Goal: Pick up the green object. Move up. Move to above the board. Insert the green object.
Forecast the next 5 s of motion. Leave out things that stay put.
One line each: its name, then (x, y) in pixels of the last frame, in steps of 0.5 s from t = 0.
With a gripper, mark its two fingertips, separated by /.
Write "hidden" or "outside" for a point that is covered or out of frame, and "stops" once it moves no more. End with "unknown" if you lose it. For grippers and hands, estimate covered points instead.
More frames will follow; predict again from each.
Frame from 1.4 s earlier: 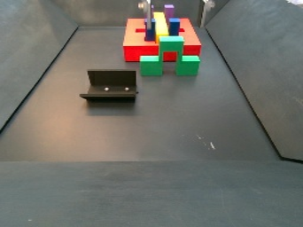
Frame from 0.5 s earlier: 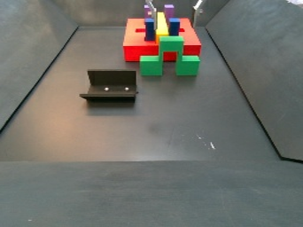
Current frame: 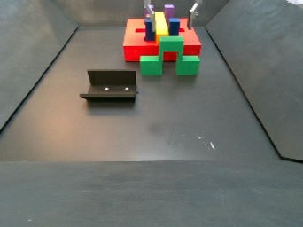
green arch-shaped block: (170, 57) (170, 57) (170, 57) (170, 57) (170, 57) (170, 57) (172, 55) (171, 55) (169, 55) (168, 55) (169, 29)
gripper: (154, 29)/(187, 28) (153, 32)/(185, 32) (154, 36)/(186, 34) (155, 39)/(187, 37) (155, 44)/(186, 42) (156, 50)/(186, 48) (164, 50)/(178, 49) (162, 50)/(176, 49) (160, 49)/(174, 49) (160, 50)/(173, 49) (159, 26)/(174, 26)

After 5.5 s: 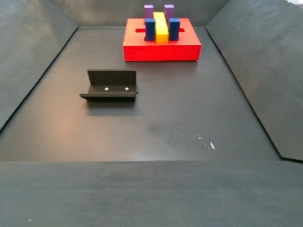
green arch-shaped block: hidden hidden hidden hidden hidden (153, 0) (156, 3) (158, 4) (159, 6) (160, 8) (161, 11)
gripper: outside outside outside outside outside outside outside outside outside outside/(168, 0) (154, 3)/(166, 3)

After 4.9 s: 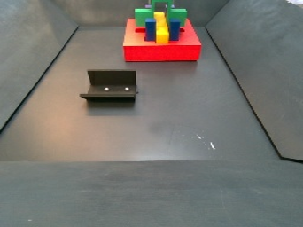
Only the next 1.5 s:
green arch-shaped block: (161, 10) (161, 13) (162, 16) (160, 18)
gripper: (154, 2)/(166, 2) (155, 6)/(167, 6) (154, 9)/(166, 9) (152, 13)/(164, 13)

